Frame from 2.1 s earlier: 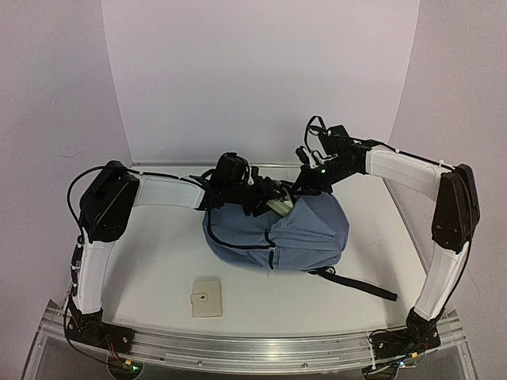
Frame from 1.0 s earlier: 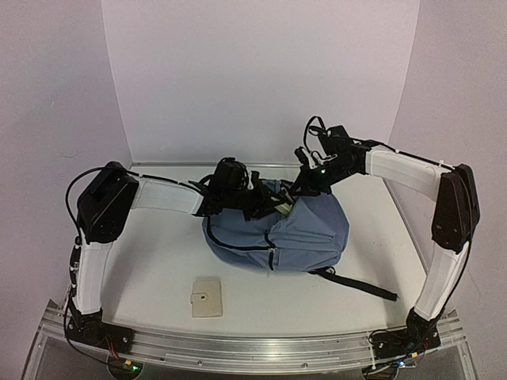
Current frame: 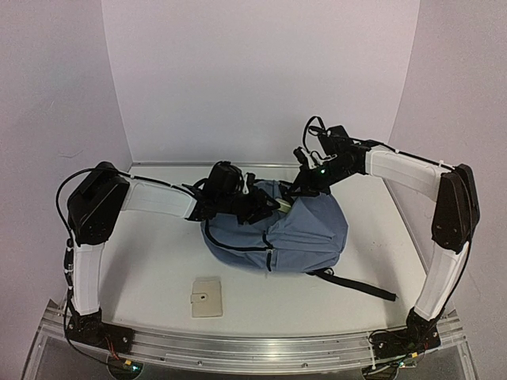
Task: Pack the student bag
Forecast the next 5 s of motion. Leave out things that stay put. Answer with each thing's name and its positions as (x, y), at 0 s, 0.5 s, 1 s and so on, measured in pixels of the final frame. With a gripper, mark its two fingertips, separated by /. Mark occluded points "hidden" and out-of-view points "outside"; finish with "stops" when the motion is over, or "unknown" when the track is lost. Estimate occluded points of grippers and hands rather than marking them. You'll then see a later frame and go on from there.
robot's left gripper: (271, 213)/(279, 206) (286, 208)/(291, 204) (283, 204)/(297, 195) (267, 208)/(276, 204) (285, 208)/(290, 205) (295, 202)/(302, 199) (281, 203)/(294, 197) (262, 192)/(276, 188) (270, 210)/(275, 208) (282, 204)/(287, 202) (282, 201)/(293, 196)

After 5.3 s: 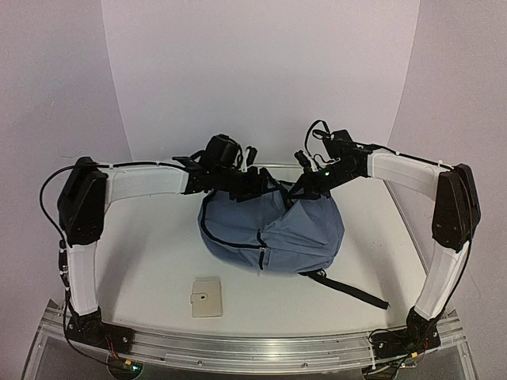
beige snap wallet: (207, 298) (207, 298) (207, 298) (209, 297) (216, 296) (222, 294) (222, 294) (222, 295) (226, 297) (228, 298) (227, 294)
robot's left gripper: (260, 194)/(278, 187) (204, 257)/(236, 250) (189, 286)/(221, 280) (198, 289)/(223, 285) (208, 281)/(221, 278) (205, 274)/(216, 272) (205, 272)/(215, 268) (212, 278)/(223, 274) (224, 278)/(231, 275) (225, 278)/(225, 278) (229, 251)/(229, 251)

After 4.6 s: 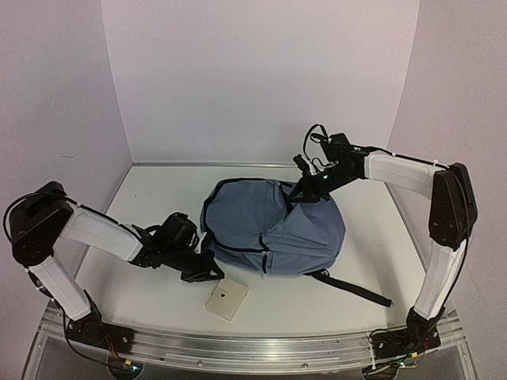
beige snap wallet: (227, 298) (227, 292) (228, 290) (230, 289) (236, 287) (238, 286) (238, 286) (238, 287) (240, 289) (239, 275) (236, 226)
robot's left gripper: (223, 275)/(223, 275) (231, 242)/(231, 242) (206, 288)/(220, 288) (201, 293)/(213, 290) (215, 295)/(220, 293) (215, 279)/(239, 278) (218, 291)/(252, 300) (218, 290)/(252, 299) (225, 290)/(250, 296) (231, 298)/(254, 308) (226, 233)/(247, 237)

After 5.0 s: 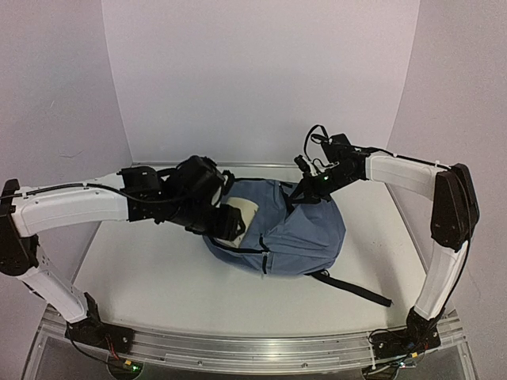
beige snap wallet: (236, 222) (254, 200) (274, 208) (276, 212) (275, 213) (275, 214) (275, 215) (277, 215) (279, 212) (286, 210) (294, 211)
robot's left gripper: (223, 227)/(244, 231) (247, 206)/(263, 210) (266, 209)/(279, 216) (256, 207)/(279, 215) (236, 211)/(258, 205) (251, 215)/(265, 205) (260, 217)/(268, 209) (265, 215)/(267, 213) (265, 208)/(266, 207) (276, 210)/(277, 208) (291, 209)/(292, 207)
robot's right gripper: (290, 201)/(290, 201) (292, 198)/(292, 198) (296, 192)/(296, 192) (296, 194)/(296, 194) (294, 197)/(294, 197) (290, 212)/(290, 212) (290, 212)/(290, 212) (290, 211)/(290, 211) (294, 198)/(294, 198) stops

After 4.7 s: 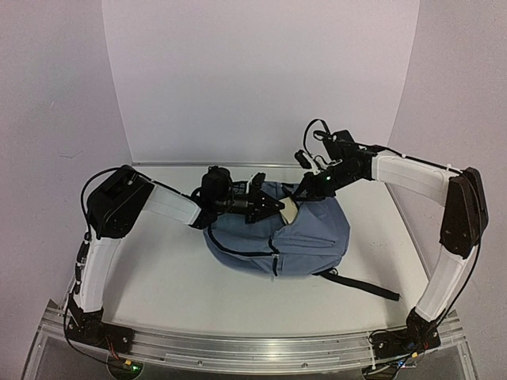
blue backpack: (276, 229) (278, 229) (279, 229) (277, 230) (275, 230) (275, 230) (275, 230) (274, 231) (271, 233) (267, 234) (267, 234)
robot's left gripper: (283, 208)/(283, 207) (295, 209)/(296, 207) (299, 209)/(300, 208) (283, 213)/(293, 207) (259, 209)/(272, 206) (266, 202)/(282, 200) (270, 199)/(285, 198) (272, 200)/(274, 199) (270, 193)/(270, 193) (263, 190)/(270, 188) (225, 202)/(246, 197)
robot's right gripper: (293, 198)/(293, 198) (293, 197)/(293, 197) (294, 197)/(294, 197) (290, 197)/(290, 197) (285, 203)/(287, 203) (286, 202)/(286, 202) (287, 199)/(287, 199) (287, 202)/(287, 202) (278, 208)/(278, 208) (280, 194)/(291, 197) (296, 187)/(310, 188)

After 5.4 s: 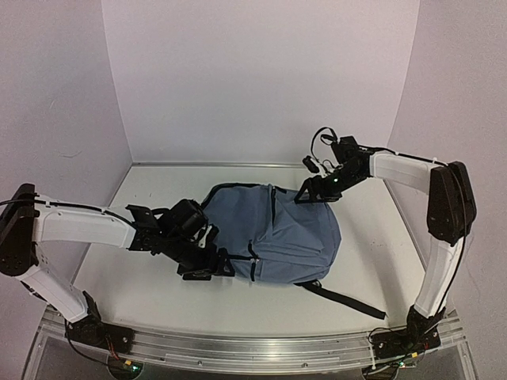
blue backpack: (267, 234) (267, 236) (252, 231) (252, 231) (249, 234) stops
robot's left gripper: (211, 277)/(234, 273) (207, 252)/(226, 243) (203, 193)/(219, 185) (189, 166)/(206, 160) (192, 226)/(206, 220) (195, 188)/(209, 186) (231, 199)/(238, 201) (234, 209)/(243, 210) (230, 204)/(246, 209) (248, 194)/(264, 199) (276, 218)/(292, 225)
robot's right gripper: (296, 202)/(310, 201) (300, 217)/(310, 217) (262, 266)/(269, 260) (301, 211)/(311, 212) (290, 229)/(298, 231) (287, 237)/(294, 239) (290, 220)/(297, 223) (290, 220)/(297, 223) (290, 221)/(297, 224) (295, 221)/(302, 224) (298, 221)/(305, 224)

